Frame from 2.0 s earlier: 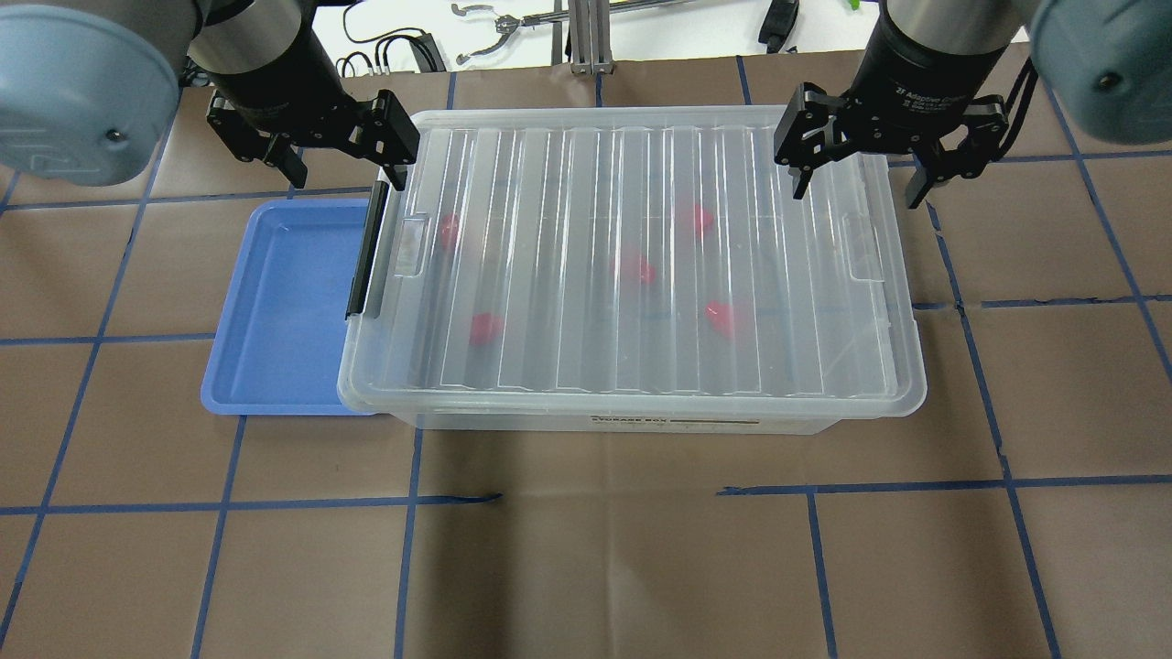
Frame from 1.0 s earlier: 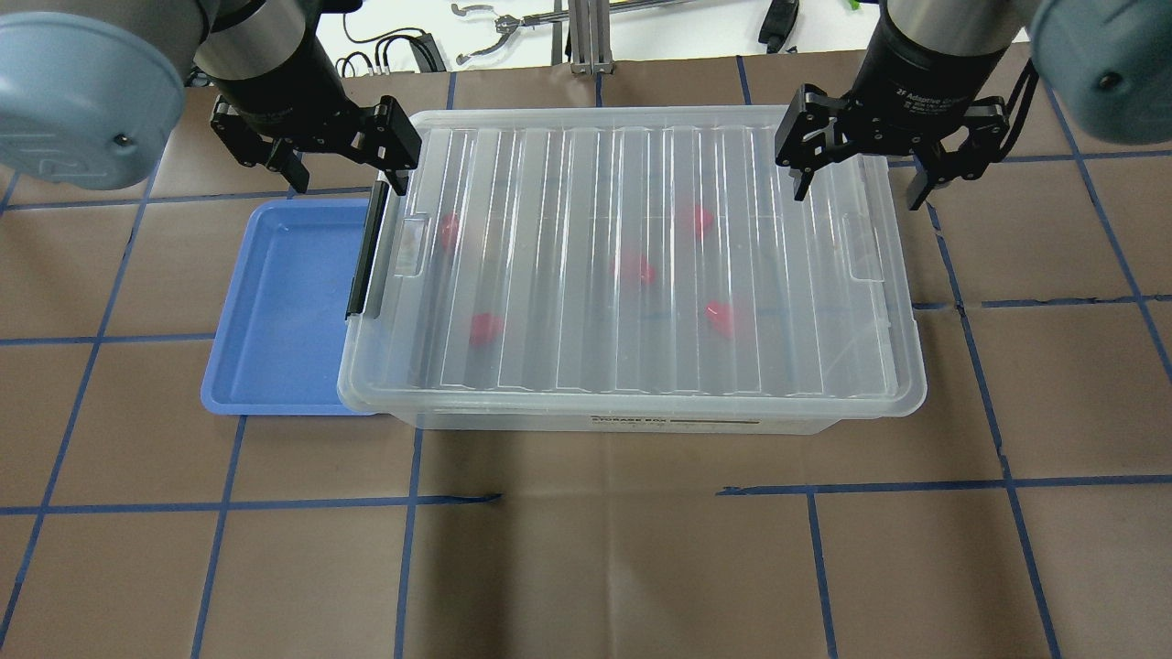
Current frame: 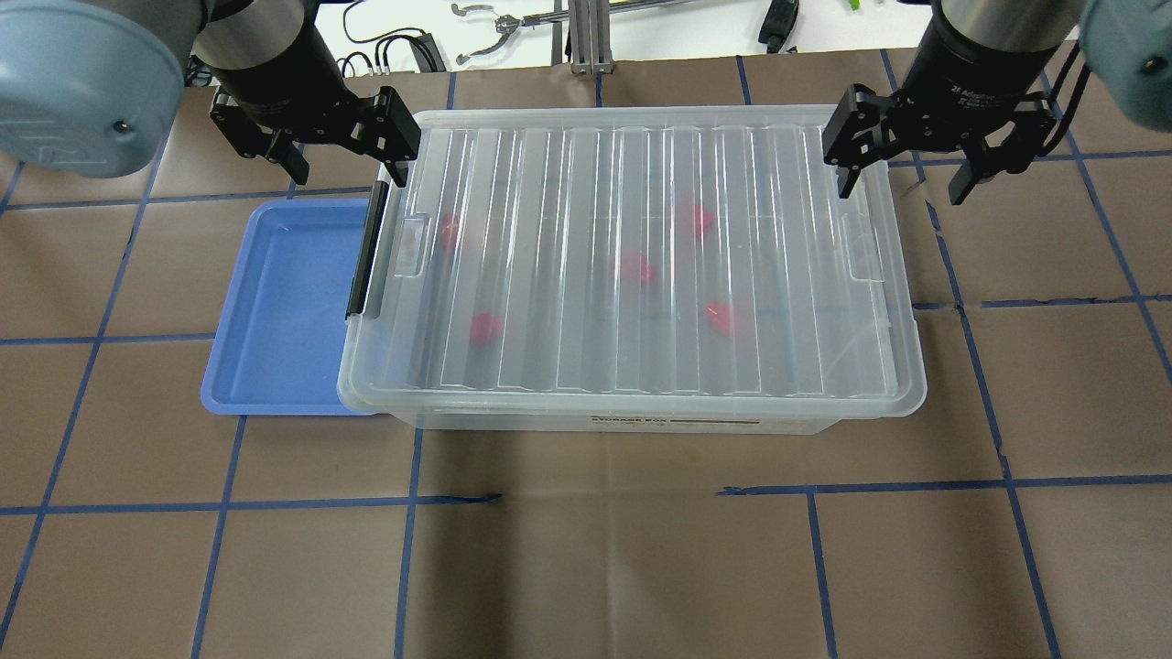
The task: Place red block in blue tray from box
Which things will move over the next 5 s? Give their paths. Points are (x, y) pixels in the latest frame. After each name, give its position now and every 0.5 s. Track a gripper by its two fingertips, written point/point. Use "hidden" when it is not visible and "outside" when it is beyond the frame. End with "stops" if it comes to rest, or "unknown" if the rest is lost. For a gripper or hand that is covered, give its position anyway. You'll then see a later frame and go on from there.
clear plastic box lid: (635, 256) (635, 256) (635, 256) (635, 256) (635, 256) (638, 256) (654, 255) (683, 255) (713, 253) (750, 251) (794, 253)
robot's right gripper: (847, 191)/(949, 198) (887, 227)/(981, 240) (879, 261)/(966, 275) (877, 272)/(963, 281) (889, 274)/(973, 280) (889, 292)/(971, 299) (902, 290)/(984, 294) (938, 289)/(1021, 292) (965, 282)/(1048, 285) (1006, 280)/(1090, 284) (1053, 285)/(1140, 290)

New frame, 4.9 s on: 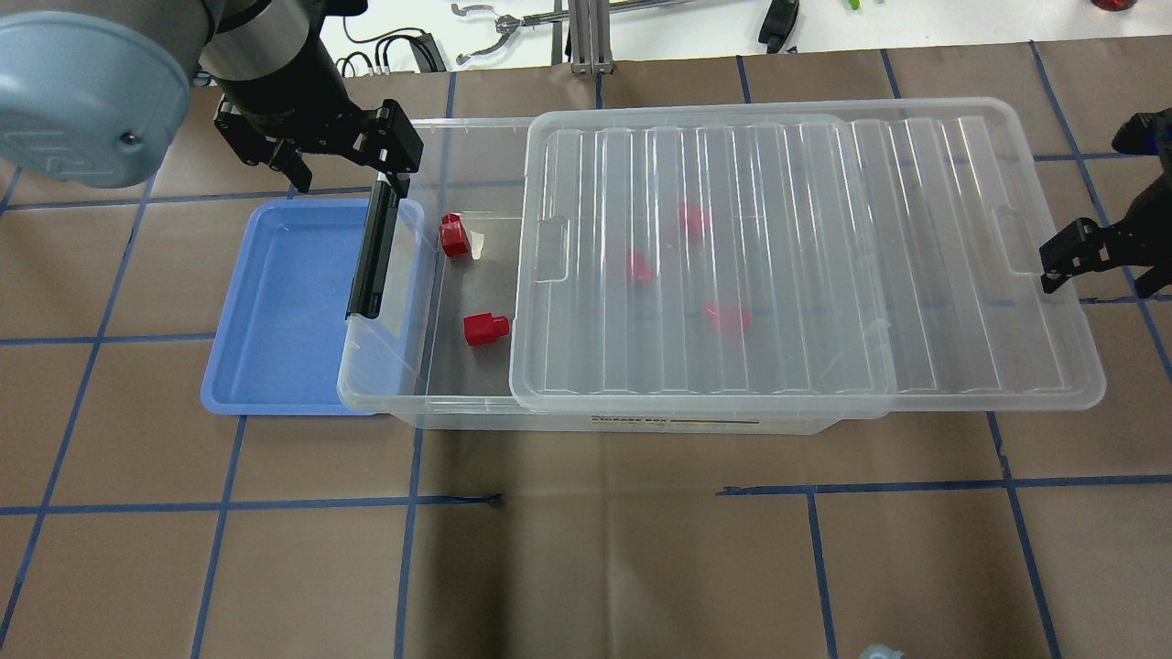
red block: (485, 329) (485, 329) (485, 329) (485, 329) (485, 329) (485, 329) (485, 329) (485, 329) (485, 325) (479, 301) (454, 258)
robot's left gripper: (312, 184)/(402, 188) (318, 188)/(402, 204) (326, 185)/(403, 214) (348, 192)/(404, 240) (386, 208)/(401, 274) (422, 239)/(417, 307) (458, 261)/(452, 323) (483, 283)/(476, 338) (484, 298)/(480, 342) (478, 290)/(476, 313) (458, 246)/(457, 270)
robot's right gripper: (1048, 284)/(1135, 289) (1077, 284)/(1167, 290) (1105, 239)/outside (1040, 158)/(1149, 168) (859, 135)/(970, 151) (797, 159)/(904, 174) (792, 170)/(897, 184) stops

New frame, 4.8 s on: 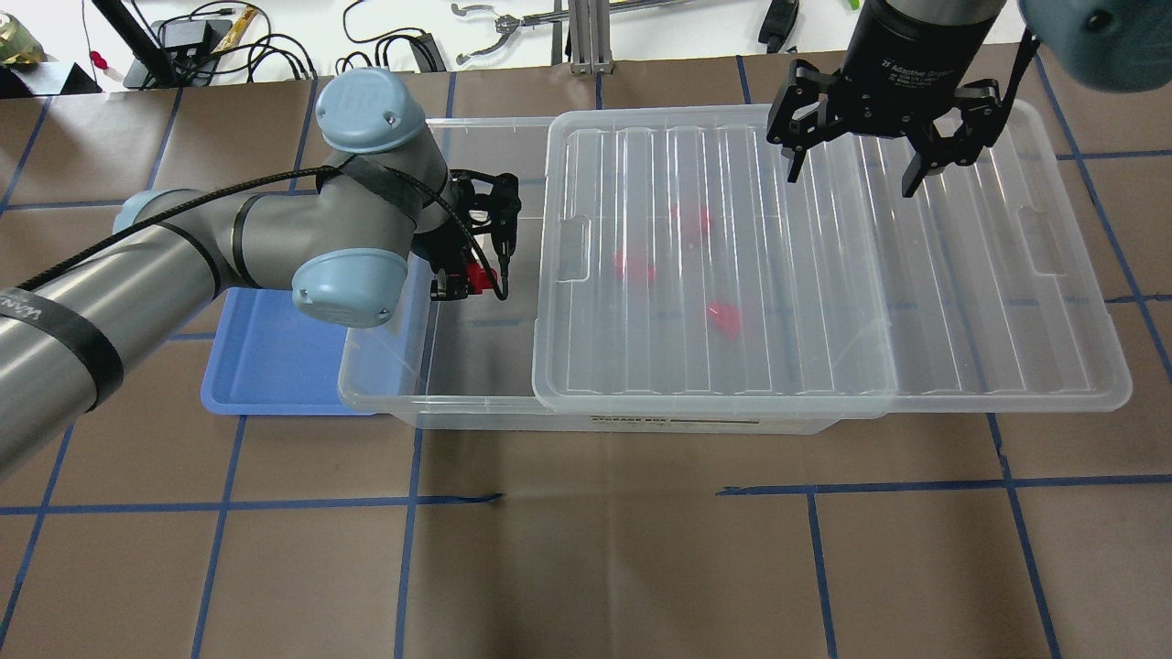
red block: (472, 278) (431, 234) (326, 223) (290, 247) (299, 283) (309, 293) (319, 302) stops
robot's left gripper: (469, 265)/(467, 289) (422, 220)/(421, 246) (310, 200)/(307, 226) (277, 236)/(270, 259) (301, 274)/(296, 296) (317, 280)/(311, 308) (300, 247)/(291, 304) (272, 209)/(270, 271) (303, 182)/(342, 232) (292, 156)/(367, 184) (280, 162)/(368, 166)
robot's right gripper: (797, 175)/(901, 189) (797, 176)/(901, 189) (796, 177)/(901, 190) (797, 179)/(901, 192) (799, 181)/(903, 193) (812, 176)/(917, 188) (961, 152)/(1067, 162) (1106, 184)/outside (1141, 245)/outside (1121, 273)/outside (1094, 283)/outside

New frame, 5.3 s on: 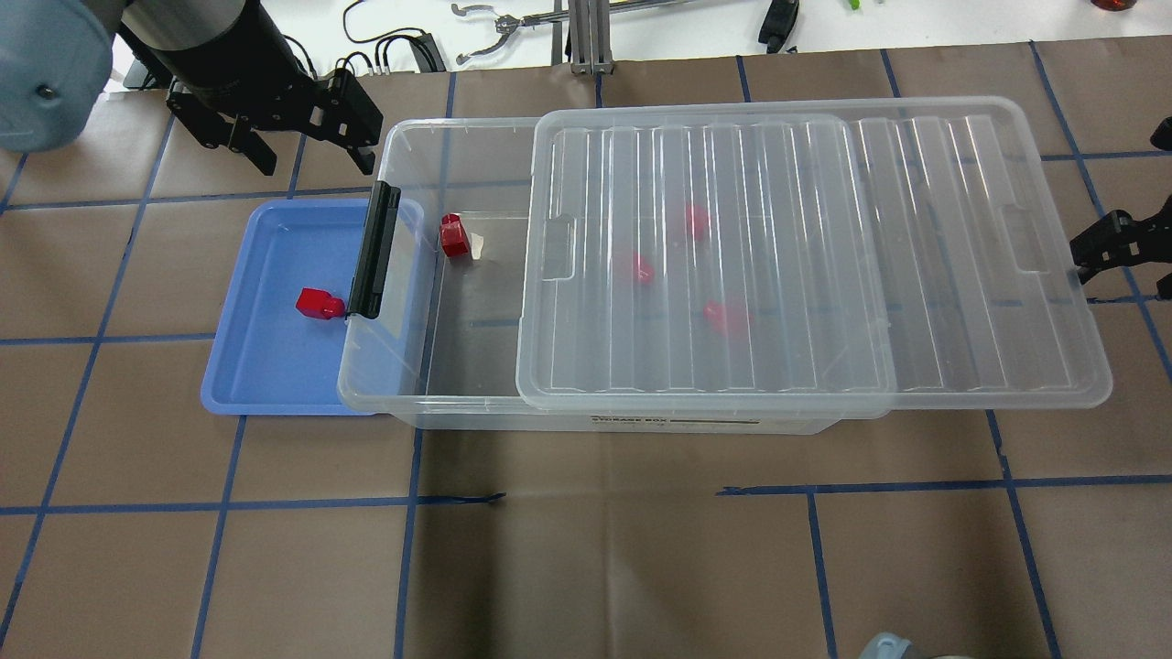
clear plastic box lid: (797, 251) (768, 249) (738, 249) (707, 252) (670, 258) (656, 257) (645, 256) stops
robot's right gripper: (1077, 280)/(1160, 291) (1044, 276)/(1125, 284) (1011, 272)/(1090, 277) (979, 273)/(1056, 278) (943, 286)/(1021, 292) (928, 289)/(1005, 294) (919, 269)/(998, 270) (918, 184)/(1006, 185) (823, 133)/(924, 141) (783, 140)/(887, 149) (798, 144)/(903, 154)

